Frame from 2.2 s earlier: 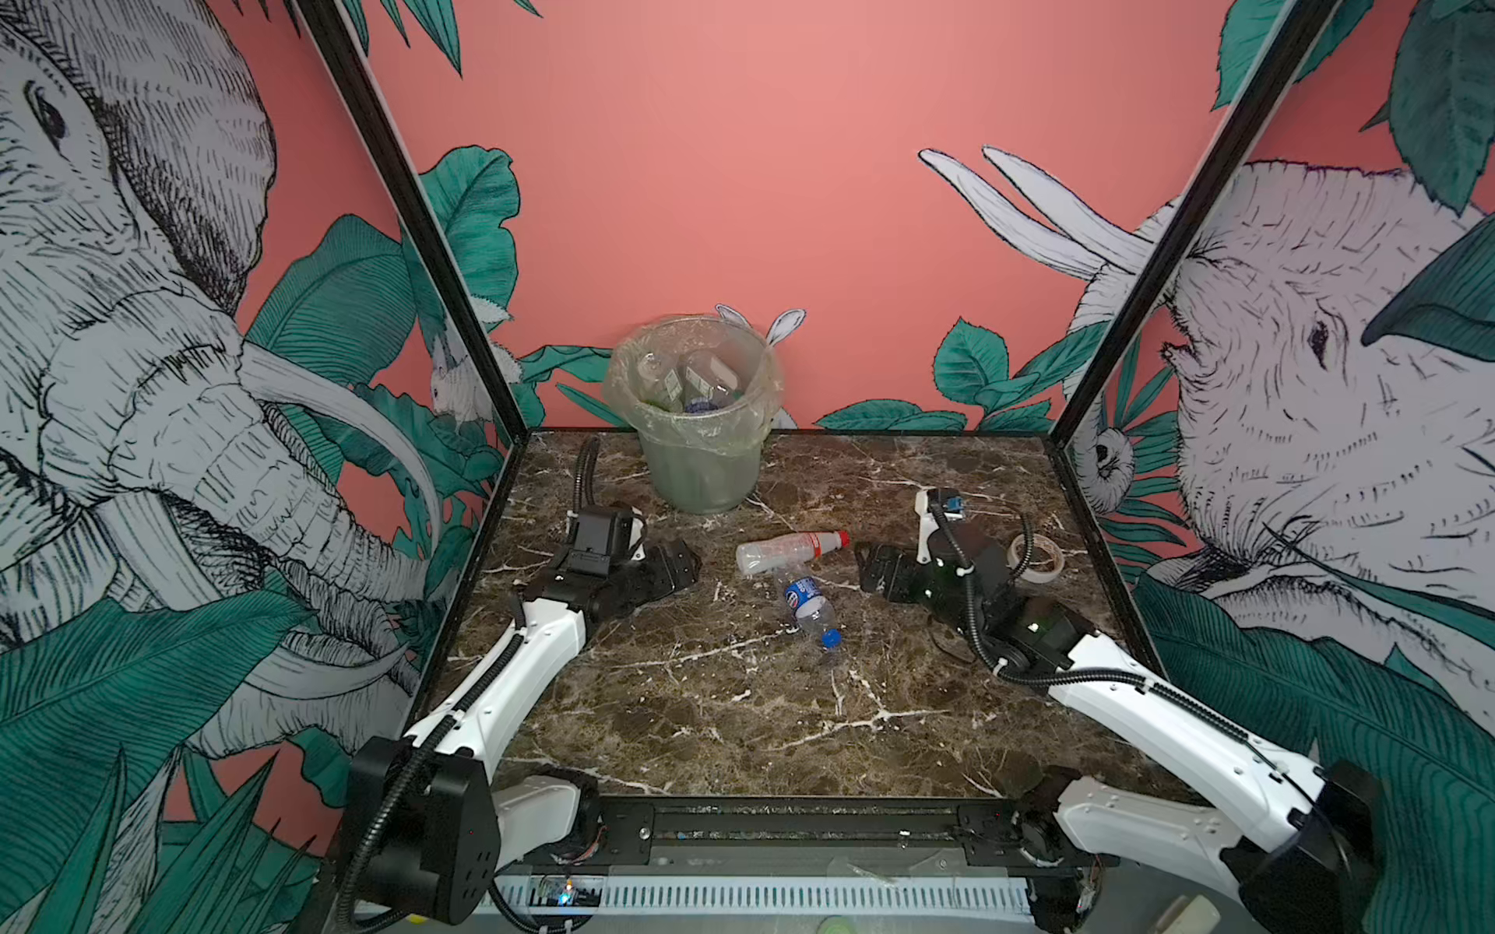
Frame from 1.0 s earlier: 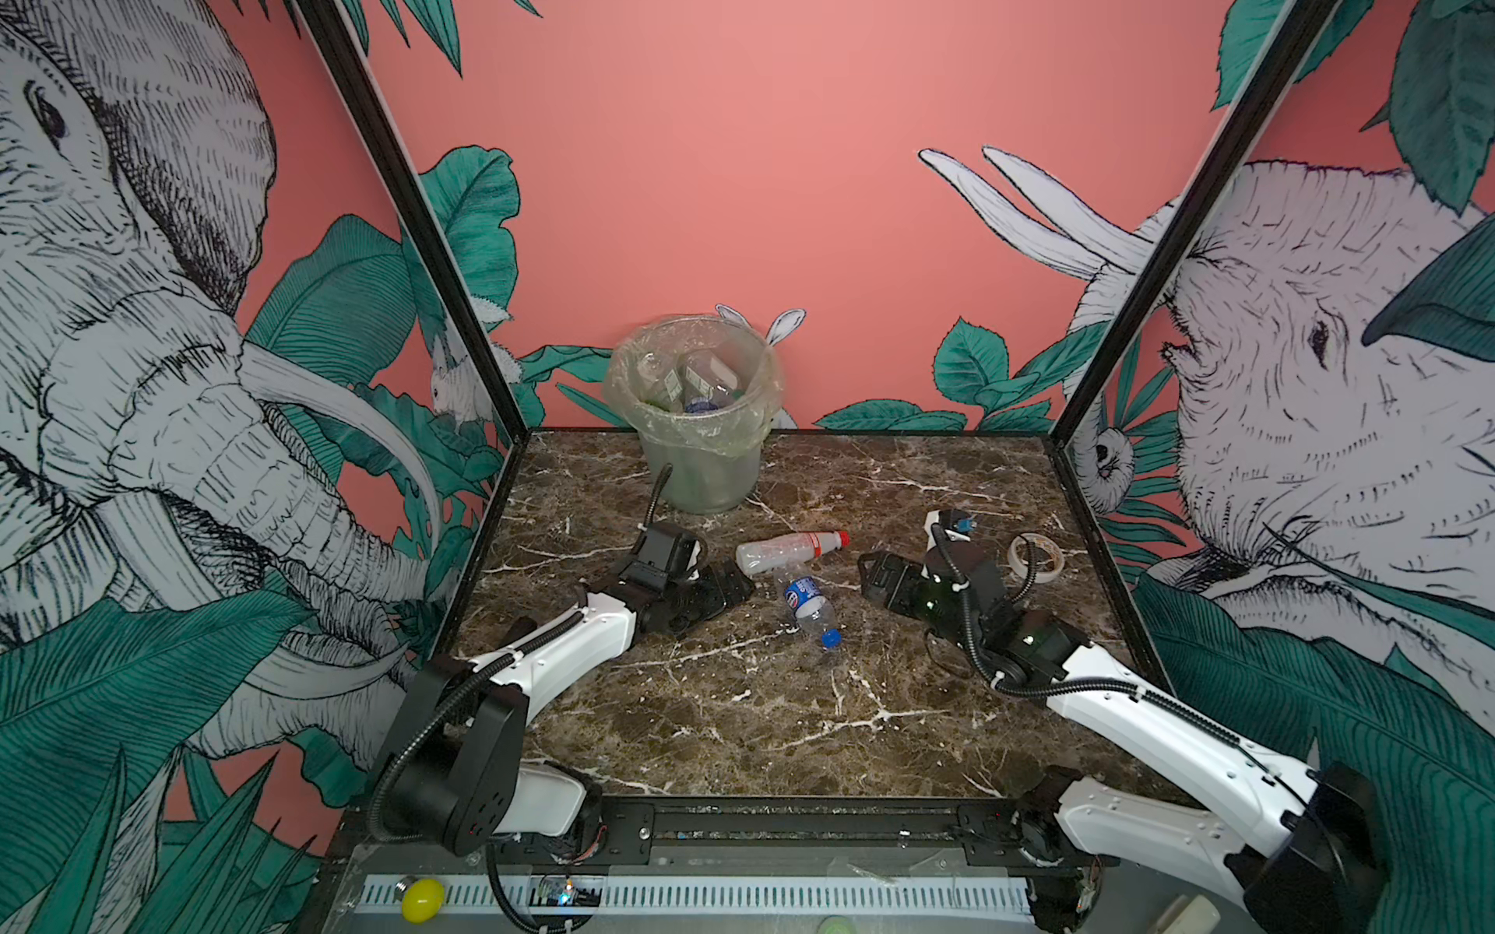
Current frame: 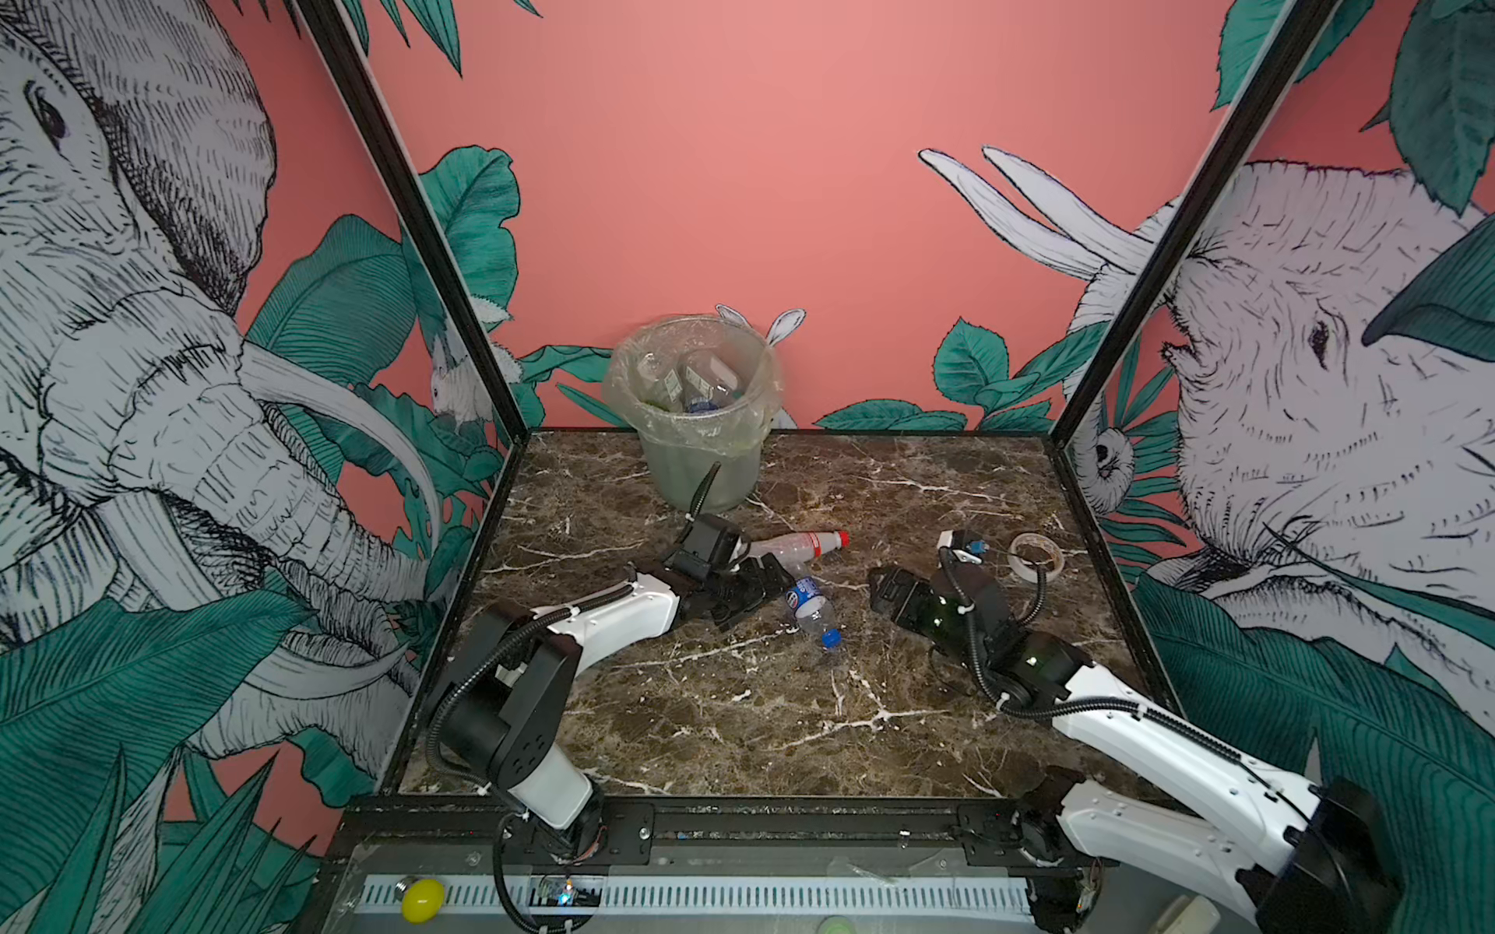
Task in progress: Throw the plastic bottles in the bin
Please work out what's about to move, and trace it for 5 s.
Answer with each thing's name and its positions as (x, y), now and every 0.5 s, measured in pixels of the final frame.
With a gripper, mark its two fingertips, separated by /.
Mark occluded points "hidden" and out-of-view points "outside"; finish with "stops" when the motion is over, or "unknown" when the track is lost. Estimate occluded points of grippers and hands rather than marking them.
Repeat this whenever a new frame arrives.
clear bottle with blue cap and label: (813, 609) (813, 609) (813, 609) (811, 609) (808, 607) (807, 613) (804, 605) (775, 582) (723, 567) (669, 563) (637, 559)
robot's left gripper: (753, 607)/(791, 581) (773, 614)/(811, 589) (784, 617)/(820, 593) (787, 616)/(820, 592) (788, 611)/(817, 593) (792, 620)/(818, 607) (791, 603)/(817, 594) (758, 570)/(786, 561) (702, 568)/(729, 555) (652, 565)/(675, 546) (624, 567)/(644, 545)

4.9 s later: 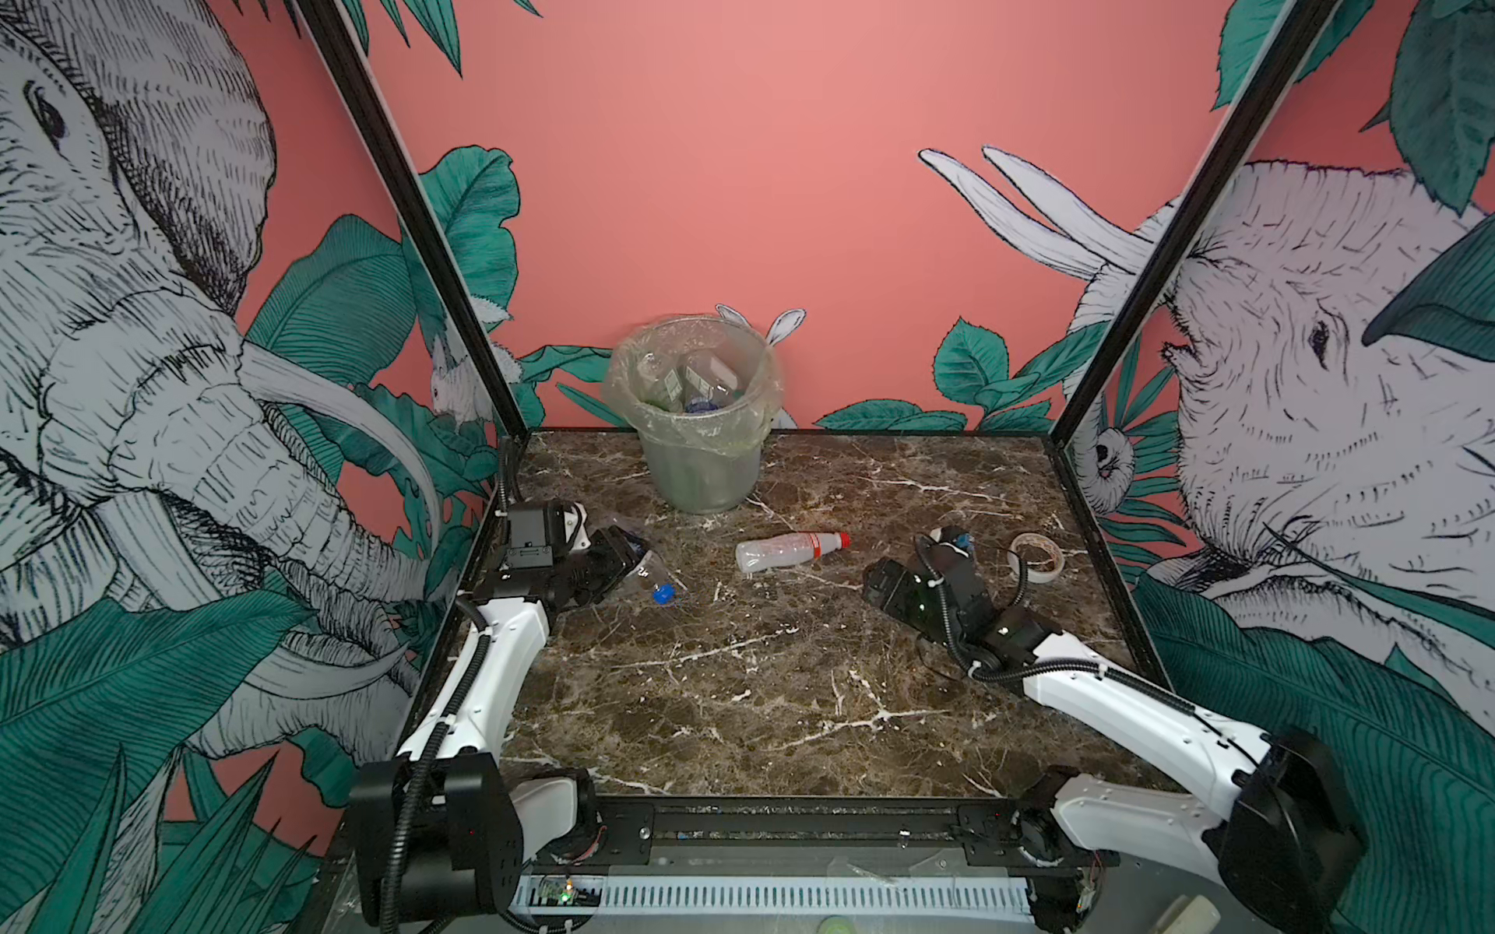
clear bottle with blue cap and label: (638, 563) (628, 537) (677, 364) (691, 383) stops
robot's left gripper: (625, 565)/(646, 544) (614, 541)/(632, 518) (647, 354)/(672, 323) (626, 348)/(659, 306) (605, 414)/(646, 378) (604, 488)/(647, 455) (619, 534)/(662, 503) (621, 567)/(665, 537) (622, 585)/(667, 557) stops
robot's right gripper: (867, 570)/(913, 597) (873, 569)/(918, 596) (882, 580)/(926, 609) (879, 580)/(922, 609) (849, 572)/(890, 602) (846, 570)/(884, 605) (843, 547)/(882, 584) (822, 544)/(858, 584) (803, 532)/(832, 570) (799, 533)/(822, 568) (790, 522)/(811, 557)

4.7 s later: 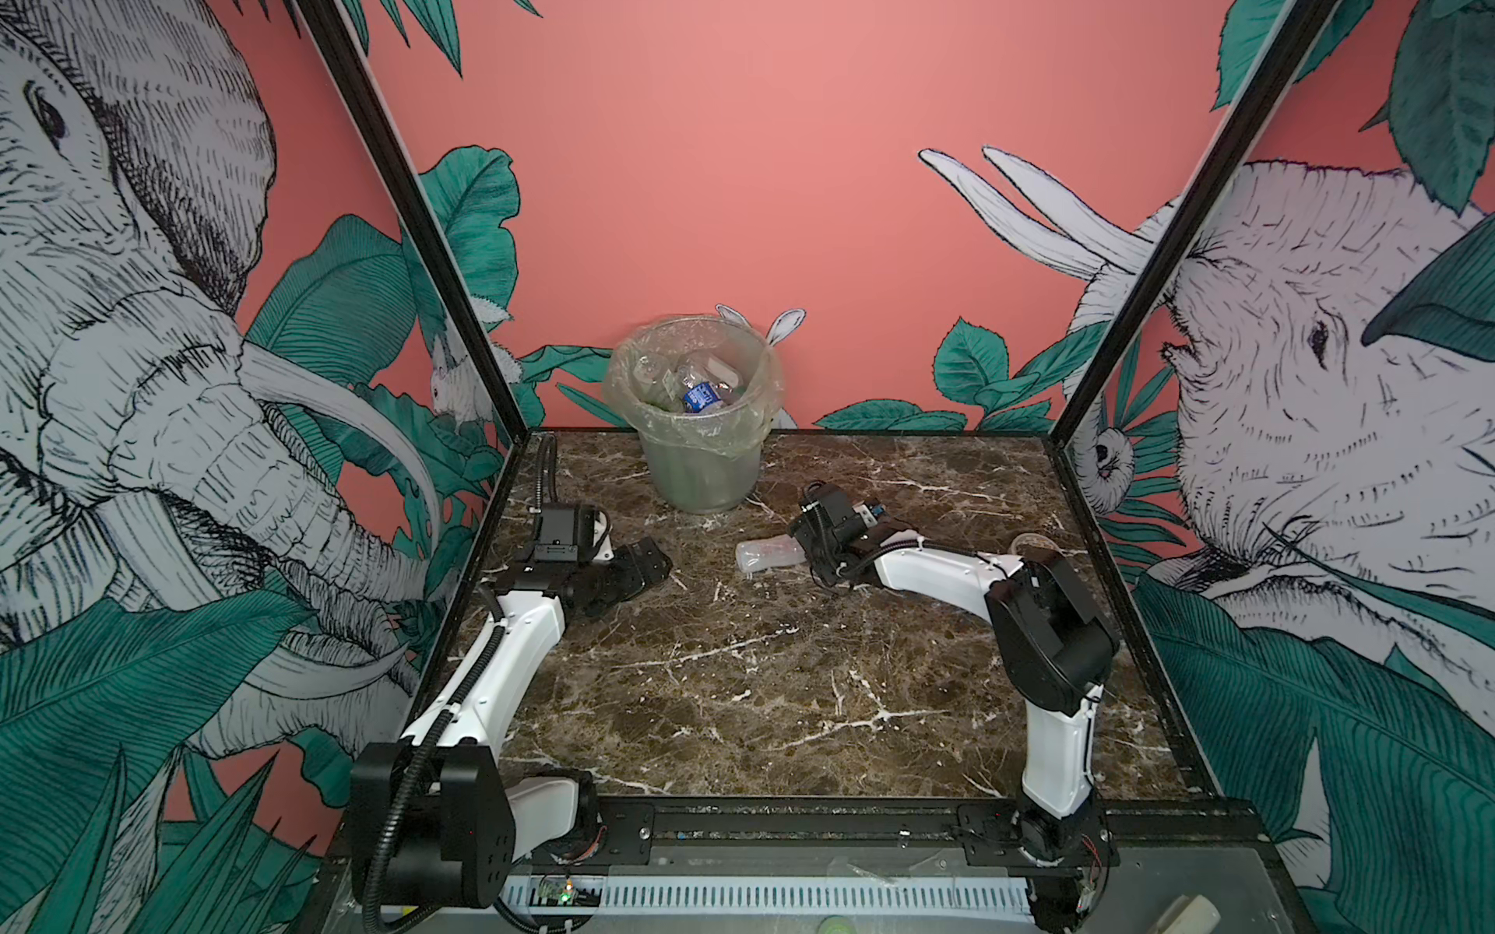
clear bottle with red cap: (790, 549) (790, 548) (790, 547) (790, 542) (788, 524) (776, 494) (789, 501) (796, 497) (759, 437) (689, 371) (694, 383)
robot's right gripper: (797, 524)/(819, 559) (787, 526)/(808, 561) (790, 529)/(803, 556) (797, 528)/(809, 552) (794, 502)/(808, 524) (770, 468)/(784, 485) (770, 451)/(784, 464) (800, 493)/(815, 503) (755, 382)/(772, 395) (699, 362)/(737, 382) (781, 366)/(826, 380)

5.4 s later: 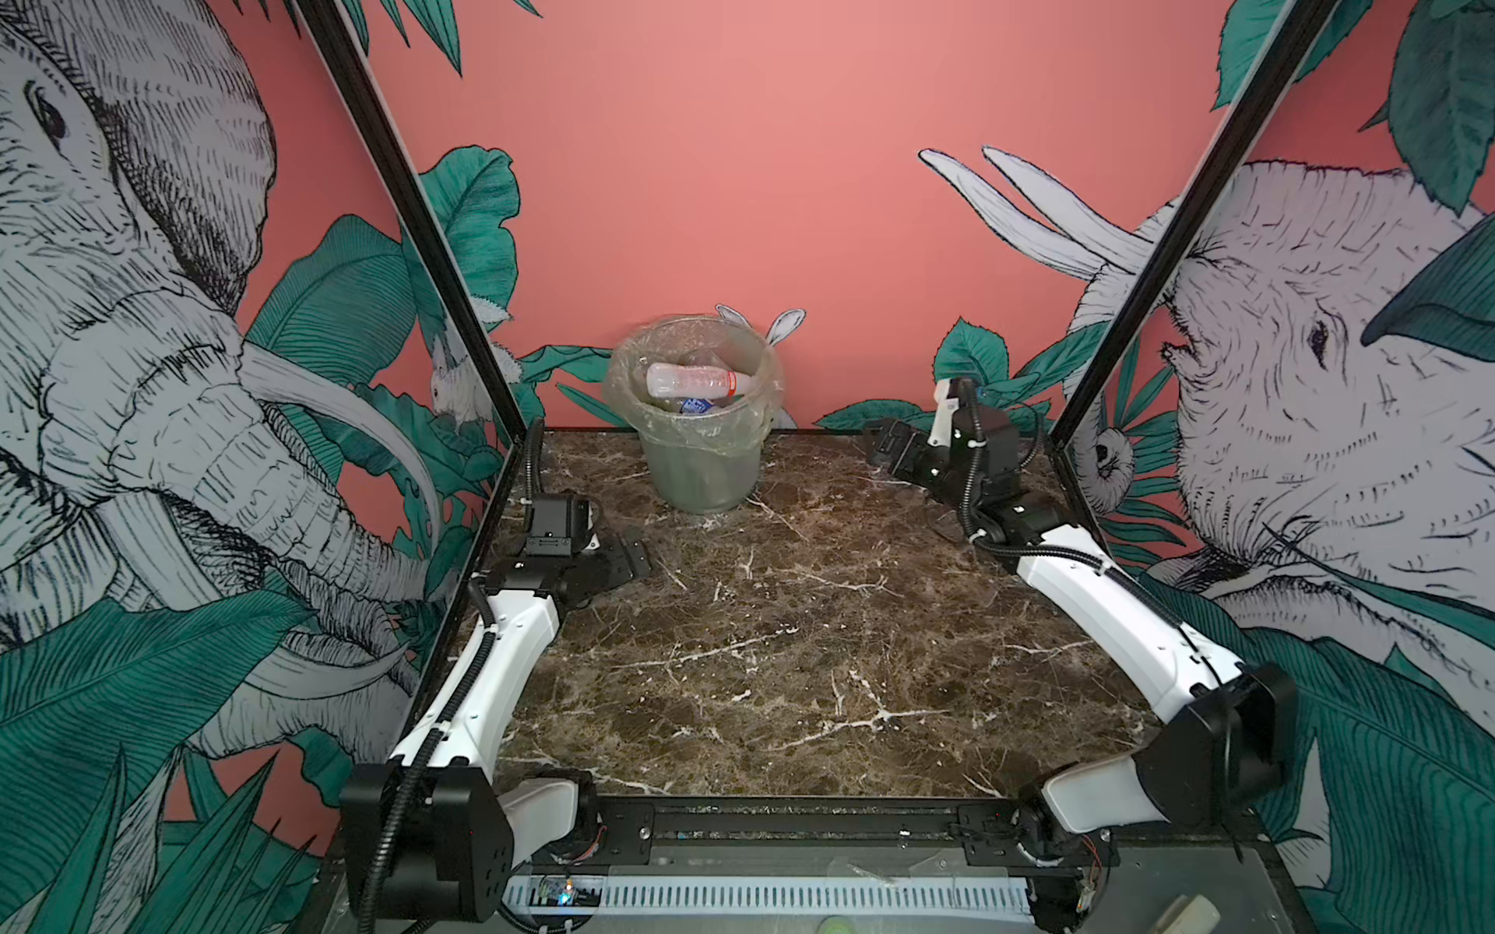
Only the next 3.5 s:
robot's left gripper: (592, 575)/(644, 550) (559, 565)/(617, 548) (537, 566)/(595, 553) (531, 563)/(587, 551) (542, 558)/(599, 549) (568, 553)/(623, 553) stops
robot's right gripper: (864, 426)/(909, 445) (926, 483)/(971, 504) (970, 528)/(1024, 547) (1003, 562)/(1064, 582) (996, 569)/(1056, 585) (987, 567)/(1045, 579) (963, 551)/(1018, 554) (962, 553)/(1016, 555)

